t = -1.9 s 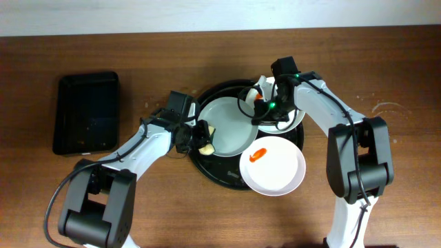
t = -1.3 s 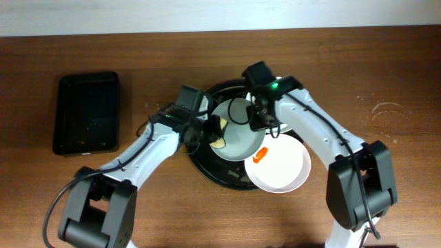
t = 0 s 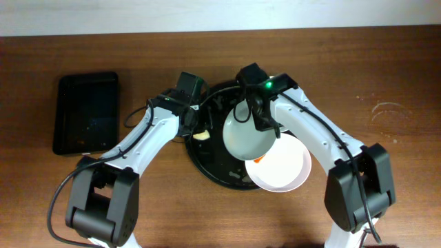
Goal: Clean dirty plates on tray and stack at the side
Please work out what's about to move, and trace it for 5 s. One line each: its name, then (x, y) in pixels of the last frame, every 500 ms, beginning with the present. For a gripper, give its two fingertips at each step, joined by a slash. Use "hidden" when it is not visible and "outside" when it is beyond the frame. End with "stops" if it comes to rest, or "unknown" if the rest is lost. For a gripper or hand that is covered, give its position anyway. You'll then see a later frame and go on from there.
pale grey plate: (249, 131) hidden hidden (259, 111) (312, 89) (377, 94) (391, 107) stops
yellow sponge: (201, 130) (200, 130) (199, 130) (199, 130) (199, 131) (199, 131) (199, 131) (142, 115) (96, 122) (87, 136) (88, 134)
robot's left gripper: (203, 126)/(203, 126) (201, 125)/(201, 125) (201, 125)/(201, 125) (201, 125)/(201, 125) (201, 127)/(201, 127) (201, 127)/(201, 127) (201, 127)/(201, 127) (164, 106)/(164, 105) (94, 115)/(95, 115) (89, 120)/(98, 119) (90, 133)/(90, 133)
robot's right gripper: (279, 119)/(279, 119) (277, 99)/(277, 99) (272, 98)/(272, 98) (285, 99)/(285, 99) (354, 92)/(354, 92) (422, 117)/(422, 117) (417, 113)/(425, 126) (351, 74)/(368, 84) (278, 92)/(297, 93) (279, 95)/(297, 96) (279, 97)/(298, 98)

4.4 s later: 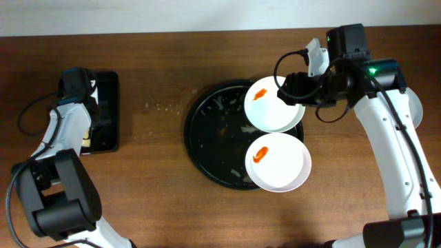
yellow sponge: (87, 136) (86, 134) (94, 131) (101, 123) (97, 127) (93, 132) (89, 137) (93, 132) (99, 127) (101, 132) (101, 126)
robot's left gripper: (87, 120)/(101, 118) (83, 129)/(83, 129) (96, 127)/(96, 127) (101, 135)/(101, 135) (96, 148)/(96, 148) (81, 132)/(104, 123) (93, 132)/(101, 131) (96, 125)/(96, 125) (85, 128)/(103, 120) (98, 132)/(103, 130) (88, 129)/(106, 121)

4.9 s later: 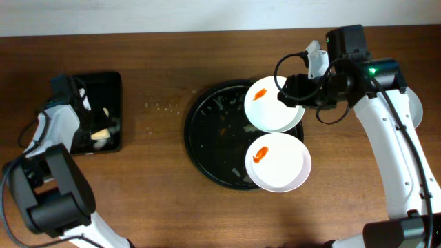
robot's left gripper: (90, 131)/(107, 123) (93, 126)/(108, 119) (99, 124)/(104, 122) (85, 116)/(102, 110) (100, 119)/(100, 119) (87, 127)/(110, 118) (106, 132)/(108, 131) (108, 124)/(108, 124) (113, 131)/(113, 131) (110, 128)/(110, 128) (108, 129)/(108, 129)

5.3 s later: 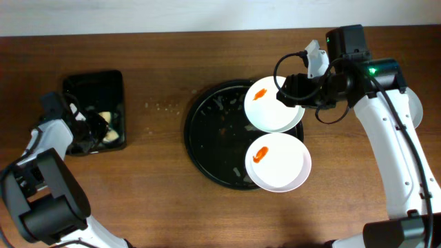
robot's left gripper: (108, 132)/(109, 130) (94, 132)/(109, 123) (91, 127)/(106, 120) (103, 123)/(103, 123) (91, 117)/(104, 111) (104, 119)/(104, 119) (85, 116)/(107, 107) (94, 139)/(114, 127) (98, 141)/(112, 122) (95, 132)/(114, 116) (98, 128)/(116, 115)

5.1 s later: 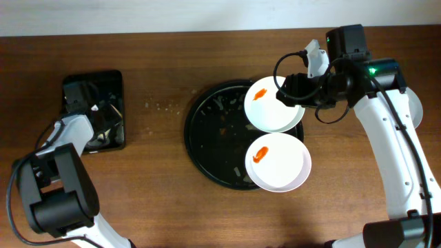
yellow sponge: (110, 122) (109, 124) (108, 125) (107, 126) (107, 128) (106, 130) (104, 131) (102, 132) (102, 133) (102, 132) (99, 121)
robot's left gripper: (99, 128)/(115, 116) (105, 122)/(105, 122) (97, 133)/(113, 122) (86, 117)/(105, 113) (100, 121)/(118, 128) (111, 127)/(111, 127) (99, 125)/(121, 121) (93, 121)/(118, 122) (104, 124)/(114, 125) (111, 125)/(111, 125) (99, 108)/(99, 108)

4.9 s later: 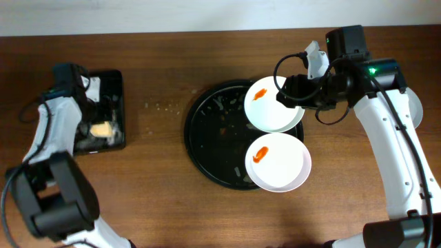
pinkish white plate: (278, 163) (278, 163) (278, 163) (273, 162) (263, 162) (254, 159) (247, 151) (242, 144) (243, 146) (246, 147) (249, 147)
cream white plate: (275, 104) (275, 104) (275, 104) (275, 104) (275, 104) (274, 103) (272, 97) (270, 93) (270, 93) (268, 93) (263, 90)
yellow sponge: (101, 126) (128, 107) (197, 110) (232, 124) (235, 139) (237, 149) (234, 144) (232, 139) (232, 140) (234, 143) (240, 149)
robot's left gripper: (105, 117)/(105, 117) (118, 100)/(118, 100) (205, 101)/(205, 101) (252, 124)/(252, 124) (267, 151)/(267, 151) (242, 142)/(242, 142) (230, 132)/(230, 132) (237, 131)/(237, 131) (237, 131)/(237, 131) (237, 134)/(237, 134) (247, 143)/(247, 143)
robot's right gripper: (278, 98)/(296, 99) (277, 96)/(296, 98) (292, 115)/(314, 120) (300, 163)/(315, 169) (305, 160)/(319, 168) (292, 164)/(308, 169) (272, 169)/(288, 174) (267, 155)/(276, 160) (267, 159)/(271, 161) (277, 153)/(277, 153) (278, 152)/(278, 152)

